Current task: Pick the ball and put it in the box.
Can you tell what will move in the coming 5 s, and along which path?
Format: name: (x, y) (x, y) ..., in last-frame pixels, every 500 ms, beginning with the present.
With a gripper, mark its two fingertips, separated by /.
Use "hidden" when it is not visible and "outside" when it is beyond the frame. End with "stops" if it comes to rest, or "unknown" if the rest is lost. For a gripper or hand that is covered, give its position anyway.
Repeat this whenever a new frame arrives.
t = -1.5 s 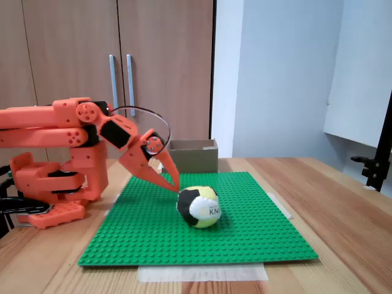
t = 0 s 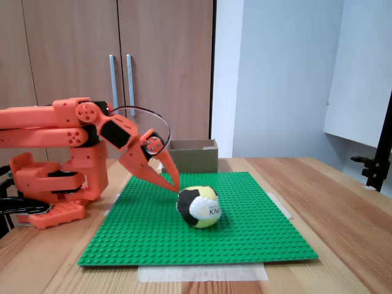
gripper: (182, 196)/(182, 196) (182, 196)/(182, 196) (182, 196)/(182, 196) (182, 196)/(182, 196) (182, 196)/(182, 196) (182, 196)/(182, 196) (182, 196)/(182, 196) (182, 196)/(182, 196) (182, 195)/(182, 195) (185, 176)/(185, 176) (197, 155)/(197, 155)

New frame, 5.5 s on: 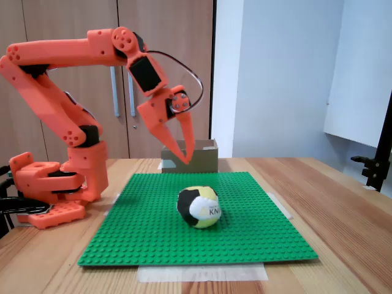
black, white and yellow soft ball: (199, 207) (199, 207) (199, 207) (199, 207) (198, 208) (196, 209) (191, 209) (188, 210) (188, 211) (188, 202) (191, 180)
gripper: (204, 157)/(204, 157) (201, 166)/(201, 166) (207, 170)/(207, 170) (213, 179)/(213, 179) (206, 196)/(206, 195) (205, 202)/(207, 193) (193, 208)/(196, 196) (187, 214)/(188, 203) (190, 216)/(189, 210) (196, 205)/(196, 203) (209, 178)/(208, 177)

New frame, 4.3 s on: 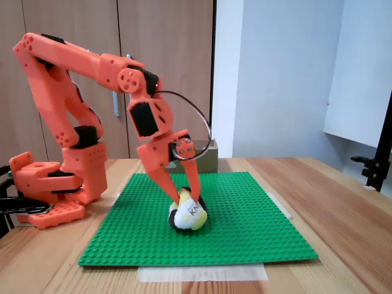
black, white and yellow soft ball: (187, 211) (190, 189) (192, 167) (194, 146) (191, 135) (188, 124) (190, 121) (190, 118) (186, 121) (186, 130) (188, 141)
gripper: (192, 212)/(192, 209) (203, 190)/(203, 189) (212, 164)/(211, 163) (208, 137)/(207, 137) (201, 120)/(200, 120) (198, 113)/(197, 113) (201, 110)/(200, 110) (198, 108)/(197, 108) (194, 109)/(193, 109) (194, 120)/(193, 119) (195, 124)/(188, 122)

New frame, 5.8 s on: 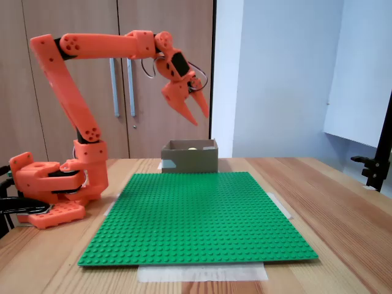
gripper: (206, 119)/(200, 117) (214, 115)/(208, 113) (219, 115)/(215, 113) (214, 112)/(210, 110) (206, 113)/(204, 112) (201, 119)/(201, 118) (195, 138)/(195, 138) (192, 158)/(192, 158) (187, 176)/(187, 176) (188, 185)/(188, 185) (184, 195)/(184, 195)

